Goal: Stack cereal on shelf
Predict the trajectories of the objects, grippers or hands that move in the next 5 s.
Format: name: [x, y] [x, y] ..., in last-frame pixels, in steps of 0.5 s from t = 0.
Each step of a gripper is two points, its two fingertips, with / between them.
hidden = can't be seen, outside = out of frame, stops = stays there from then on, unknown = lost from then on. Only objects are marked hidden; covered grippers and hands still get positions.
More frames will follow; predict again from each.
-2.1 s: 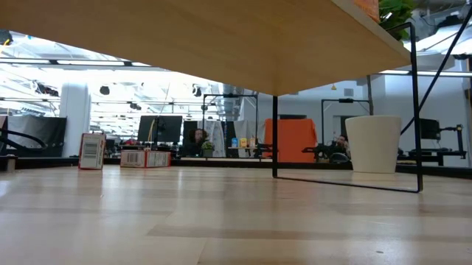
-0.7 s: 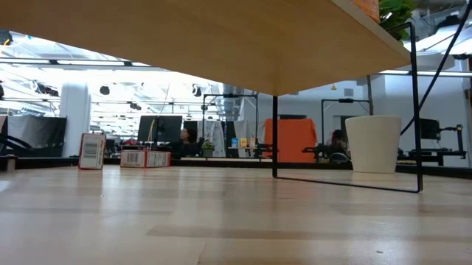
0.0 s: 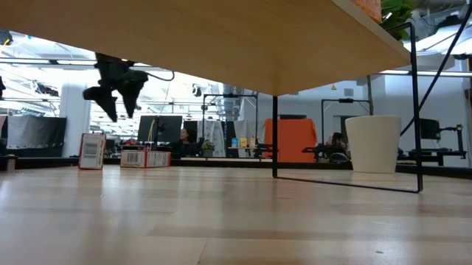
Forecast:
red and white cereal box: [92, 152] [92, 152] [92, 152] [94, 152] [96, 152] [98, 152] [98, 152] [102, 143] hidden hidden hidden
black robot gripper: [115, 122]/[131, 118] [92, 112]/[115, 113] [81, 125]/[108, 129] [83, 131]/[110, 133] [87, 134]/[114, 136] [91, 138]/[118, 138] [91, 143]/[113, 147] [99, 137]/[117, 141] outside outside outside

